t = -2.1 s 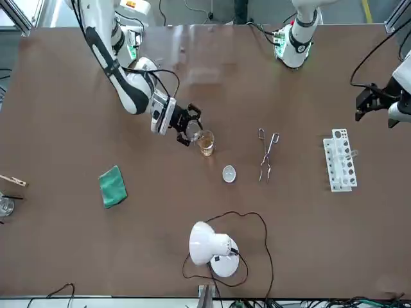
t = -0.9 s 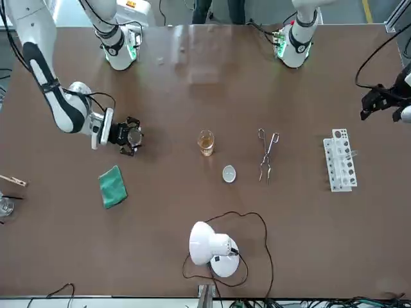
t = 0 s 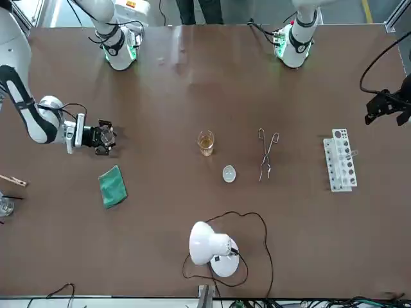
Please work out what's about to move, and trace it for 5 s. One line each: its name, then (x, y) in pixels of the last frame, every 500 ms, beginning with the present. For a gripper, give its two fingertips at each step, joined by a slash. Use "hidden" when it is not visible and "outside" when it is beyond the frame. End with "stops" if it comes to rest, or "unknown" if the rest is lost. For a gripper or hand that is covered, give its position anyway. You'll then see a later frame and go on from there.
left gripper: (116, 133)/(115, 145) (116, 135)/(115, 146) (119, 135)/(119, 146) (120, 134)/(119, 145) (120, 134)/(119, 145) (121, 134)/(121, 146) (122, 133)/(122, 148) (122, 131)/(121, 149) (121, 128)/(119, 150) (120, 126)/(119, 148) (119, 123)/(118, 145)
right gripper: (366, 122)/(369, 123) (368, 121)/(371, 123) (371, 121)/(373, 122) (374, 121)/(377, 123) (377, 121)/(380, 123) (370, 124)/(372, 125) (363, 126)/(365, 127) (360, 127)/(362, 128) stops

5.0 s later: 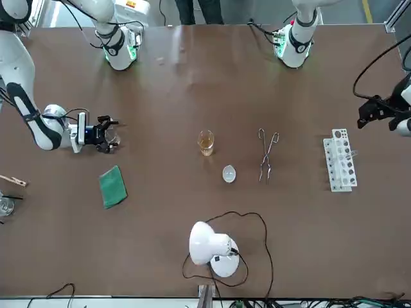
left gripper: (119, 123)/(118, 145) (117, 119)/(116, 142) (115, 118)/(115, 141) (112, 119)/(112, 143) (107, 119)/(107, 144) (102, 124)/(104, 152) (92, 138)/(92, 166) (83, 143)/(78, 169) (79, 145)/(69, 164) (90, 143)/(73, 155) (94, 135)/(74, 143)

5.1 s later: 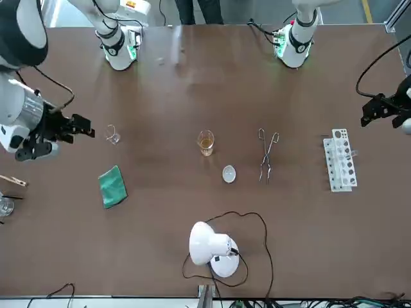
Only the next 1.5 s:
left gripper: (94, 133)/(74, 140) (71, 130)/(67, 131) (53, 118)/(50, 120) (44, 111)/(41, 114)

